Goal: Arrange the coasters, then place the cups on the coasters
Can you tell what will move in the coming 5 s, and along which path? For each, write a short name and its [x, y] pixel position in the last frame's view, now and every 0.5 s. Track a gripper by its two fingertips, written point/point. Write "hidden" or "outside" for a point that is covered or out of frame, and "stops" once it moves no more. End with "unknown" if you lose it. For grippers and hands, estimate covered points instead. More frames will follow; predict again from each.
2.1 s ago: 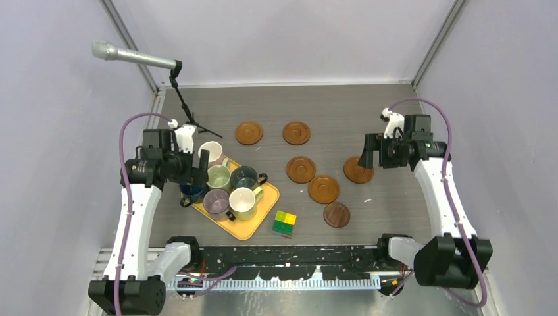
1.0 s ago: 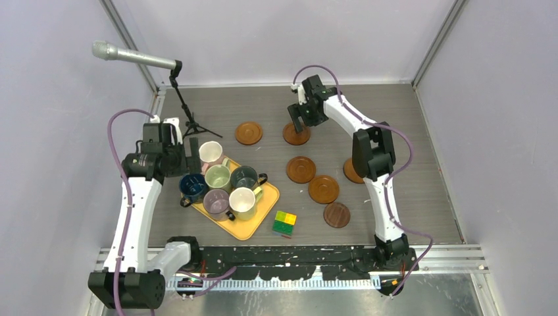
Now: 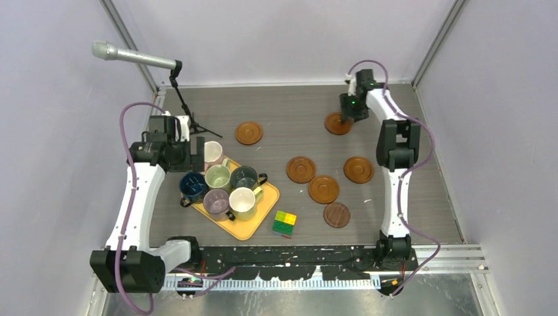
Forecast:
brown wooden coaster: [338, 123] [363, 120] stops
brown wooden coaster: [248, 133] [248, 133] [248, 133] [248, 133] [248, 133] [250, 132] [268, 129] [290, 126] [312, 123] [322, 122] [325, 122]
robot's right gripper: [342, 122]/[353, 121] [366, 119]/[378, 120] [325, 99]/[342, 99] [265, 117]/[282, 111] [251, 129]/[268, 122] [249, 134]/[264, 126] [271, 126]/[279, 123] [312, 121]/[320, 120] [318, 122]/[326, 121] [328, 122]/[335, 121] [331, 121]/[339, 121]

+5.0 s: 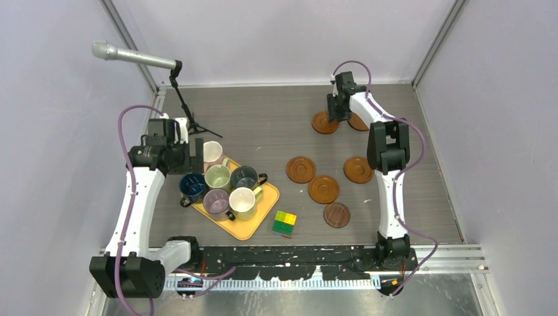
brown wooden coaster: [301, 169] [301, 169] [301, 169] [301, 169] [301, 169] [309, 164] [323, 156] [328, 154] stops
robot's left gripper: [174, 170]/[202, 168] [173, 169]/[202, 168] [175, 169]/[203, 168] [178, 169]/[206, 169] [178, 167]/[206, 168] [179, 167]/[206, 168] [179, 167]/[207, 168] [180, 167]/[207, 168] [180, 167]/[207, 168] [181, 167]/[208, 168] [191, 167]/[216, 171]
robot's right gripper: [331, 121]/[339, 121] [330, 122]/[343, 121] [320, 117]/[337, 114] [296, 164]/[309, 154] [301, 167]/[314, 156] [306, 164]/[315, 158] [331, 152]/[340, 149] [333, 152]/[341, 149] [334, 152]/[346, 148] [342, 146]/[358, 141] [361, 168]/[376, 162]

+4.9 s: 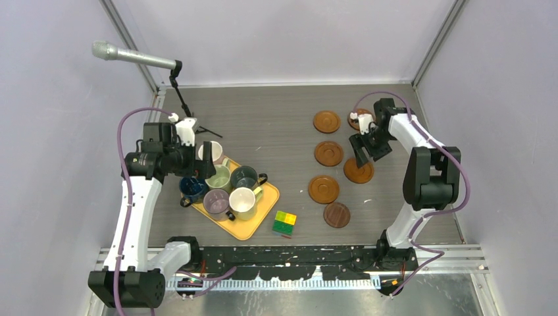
brown wooden coaster: [358, 169] [358, 169] [361, 158] [362, 153] stops
robot's right gripper: [359, 167]/[373, 160] [362, 169]/[375, 164] [366, 157]/[374, 155] [367, 150]/[375, 148] [370, 150]/[378, 148] [370, 151]/[381, 148] [367, 143]/[381, 140] [328, 173]/[341, 164] [323, 185]/[334, 175] [329, 187]/[337, 179] [337, 186]/[344, 180]

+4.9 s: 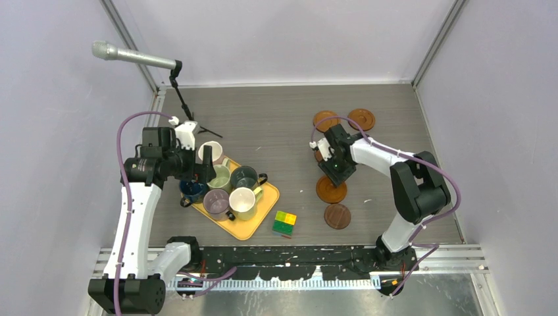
dark walnut coaster: [337, 216] [337, 216] [337, 216] [337, 216] [337, 216] [351, 217] [363, 214] [368, 201] [368, 193] [368, 189] [368, 189]
robot's right gripper: [336, 186]/[343, 180] [335, 188]/[346, 179] [341, 206]/[349, 195] [345, 214]/[352, 204] [345, 213]/[350, 205] [358, 214]/[361, 209] [374, 211]/[379, 207] [377, 196]/[382, 193] [377, 186]/[382, 183] [372, 180]/[380, 176] [356, 153]/[370, 143]

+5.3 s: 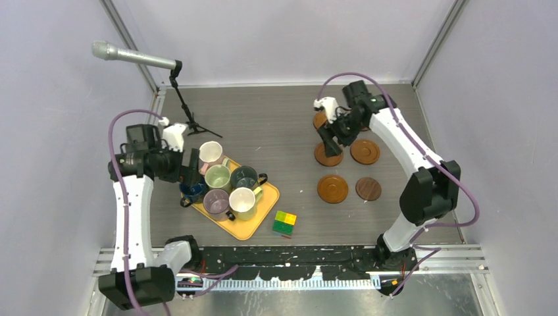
pink mug with white interior: [211, 155] [211, 155] [211, 155] [211, 155] [211, 155] [216, 152] [224, 148] [231, 145] stops
dark blue mug: [193, 187] [193, 187] [193, 187] [193, 187] [193, 187] [196, 183] [201, 176] [206, 171] stops
light green mug: [219, 178] [219, 178] [219, 178] [219, 178] [219, 178] [222, 176] [228, 172] [232, 169] stops
robot's left gripper: [174, 172]/[200, 178] [154, 190]/[172, 196] [172, 202]/[178, 207] [177, 204]/[180, 207] [181, 198]/[183, 201] [185, 192]/[187, 195] [190, 185]/[191, 187] [193, 179]/[195, 181] [165, 176]/[173, 177] [167, 171]/[175, 168] [168, 171]/[176, 168]
robot's right gripper: [327, 155]/[338, 144] [309, 162]/[320, 153] [307, 163]/[317, 155] [308, 165]/[318, 157] [308, 166]/[318, 159] [308, 167]/[318, 159] [308, 167]/[318, 160] [307, 169]/[317, 164] [298, 165]/[306, 162] [282, 169]/[290, 167] [265, 167]/[273, 165]

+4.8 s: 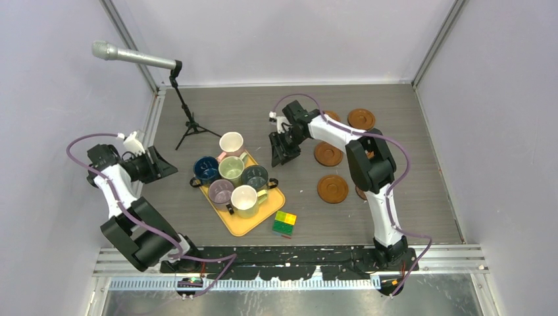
yellow tray: [242, 192] [242, 192] [242, 192] [242, 192] [248, 187] [259, 178] [264, 176] stops
pink mug with white interior: [231, 145] [231, 145] [231, 145] [231, 145] [241, 140] [259, 131] [271, 129] stops
dark blue mug: [206, 171] [206, 171] [206, 171] [206, 171] [214, 163] [230, 149] [240, 143] stops
light green mug: [232, 169] [232, 169] [232, 169] [232, 169] [240, 164] [254, 154] [262, 152] stops
dark grey-green mug: [255, 178] [255, 178] [255, 178] [255, 178] [262, 174] [274, 168] [279, 168] stops
purple mug: [221, 194] [221, 194] [221, 194] [221, 194] [228, 187] [239, 174] [243, 170] stops
pale yellow mug with cream interior: [246, 201] [246, 201] [246, 201] [246, 201] [251, 195] [259, 186] stops
robot's left gripper: [168, 172]/[176, 169] [168, 171]/[177, 167] [168, 171]/[177, 167] [168, 171]/[177, 167] [168, 171]/[177, 166] [168, 170]/[177, 165] [168, 169]/[177, 164] [167, 169]/[178, 163] [168, 155]/[190, 156] [191, 170]/[214, 175] [186, 167]/[211, 171]
robot's right gripper: [272, 166]/[280, 164] [258, 171]/[265, 170] [258, 172]/[260, 171] [262, 170]/[262, 170] [269, 167]/[269, 167] [285, 160]/[285, 160] [291, 163]/[291, 163] [290, 161]/[297, 163] [294, 145]/[311, 145] [292, 178]/[306, 167] [290, 183]/[301, 173]

